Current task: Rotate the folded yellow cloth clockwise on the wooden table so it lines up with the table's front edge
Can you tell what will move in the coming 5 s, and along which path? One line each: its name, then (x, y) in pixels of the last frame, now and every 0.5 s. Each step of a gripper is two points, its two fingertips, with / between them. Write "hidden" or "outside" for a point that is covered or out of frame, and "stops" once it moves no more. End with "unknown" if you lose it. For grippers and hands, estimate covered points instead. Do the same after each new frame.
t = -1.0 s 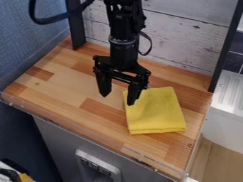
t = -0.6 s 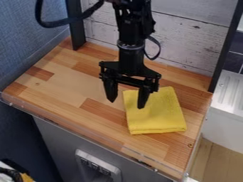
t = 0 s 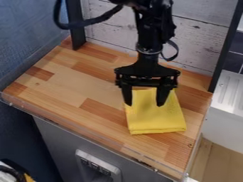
folded yellow cloth: (153, 111) (153, 111) (153, 111) (153, 111) (153, 111) (150, 110) (145, 110) (139, 110) stops
black robot gripper: (129, 106)/(160, 106) (145, 100)/(169, 99) (159, 102)/(166, 101) (161, 107)/(166, 106) (159, 116)/(163, 116) (153, 116)/(158, 116) (145, 115)/(150, 116) (131, 99)/(147, 103) (118, 79)/(145, 87) (119, 74)/(146, 82) (124, 78)/(151, 87)

